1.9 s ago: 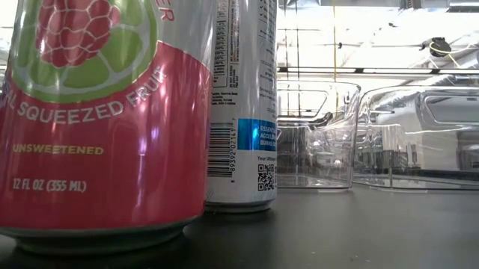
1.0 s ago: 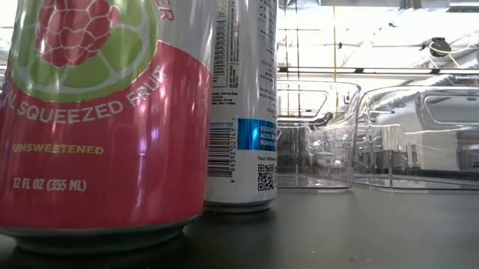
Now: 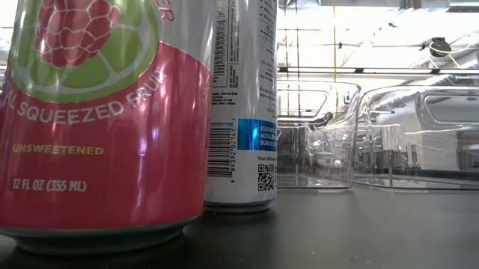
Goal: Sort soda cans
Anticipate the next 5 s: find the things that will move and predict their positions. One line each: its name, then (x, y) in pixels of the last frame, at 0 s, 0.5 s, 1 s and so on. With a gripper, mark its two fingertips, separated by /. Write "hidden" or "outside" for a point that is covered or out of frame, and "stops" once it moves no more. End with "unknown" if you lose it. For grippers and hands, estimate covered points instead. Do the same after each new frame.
orange and white soda can: hidden hidden hidden (393, 90) (384, 132) (382, 136) (379, 137) (383, 137) (384, 137) (384, 138) (384, 142)
robot's right gripper: outside outside (419, 15)/(428, 35) (377, 70)/(394, 76) (373, 113)/(395, 116) (367, 118)/(391, 120) (365, 118)/(390, 120) (369, 119)/(396, 120) stops

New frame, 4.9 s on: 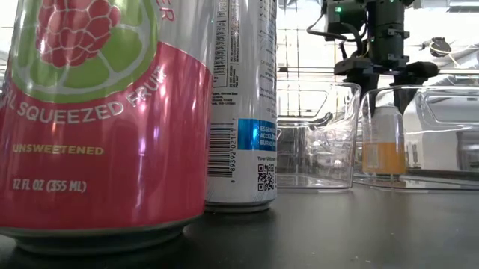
robot's right gripper: (367, 118)/(397, 120) (368, 107)/(399, 112) (370, 71)/(403, 86) (355, 48)/(383, 71) (352, 38)/(380, 65) outside/(348, 33) outside outside outside outside/(274, 17) outside/(263, 4)

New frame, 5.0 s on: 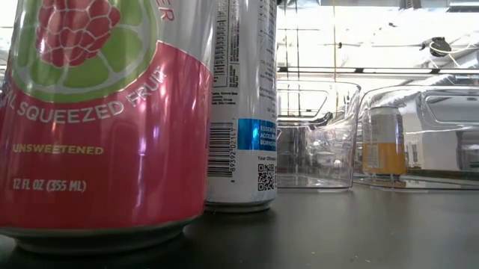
slim white can with blue band: (235, 99) (235, 99) (235, 96) (241, 94) (255, 94) (269, 94) (279, 102) (281, 127) (286, 128) stops
robot's right gripper: outside/(267, 5) outside/(234, 29) (230, 9)/(230, 59) (236, 5)/(235, 45) outside (274, 10)/(291, 26) (269, 85)/(286, 88) (269, 108)/(286, 110) (275, 107)/(294, 114) (278, 108)/(296, 114) (277, 112)/(295, 117)

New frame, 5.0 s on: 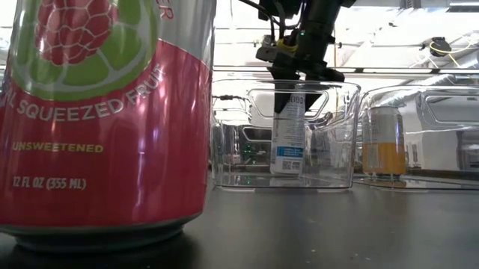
robot's right gripper: (277, 112)/(295, 117) (275, 112)/(294, 117) (273, 110)/(294, 117) (276, 95)/(297, 103) (296, 54)/(321, 69) outside/(319, 23) outside/(317, 15) outside/(329, 22) (344, 7)/(384, 36) outside/(407, 28) outside/(405, 28)

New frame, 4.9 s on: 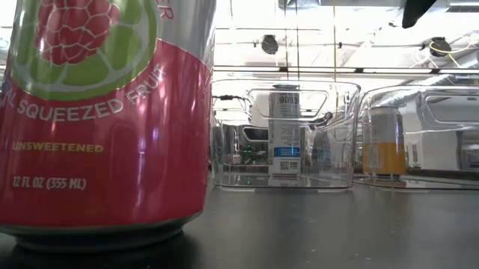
robot's left gripper: outside outside (108, 6)/outside (111, 4)/outside (114, 14)/outside (116, 14)/outside (120, 4)/outside outside outside outside outside
robot's right gripper: outside/(406, 28) (351, 1)/(395, 30) outside/(394, 30) outside/(391, 29) outside/(381, 29) outside/(380, 29) outside/(380, 27) outside/(393, 18) outside/(391, 16) outside/(402, 10) outside/(403, 4)

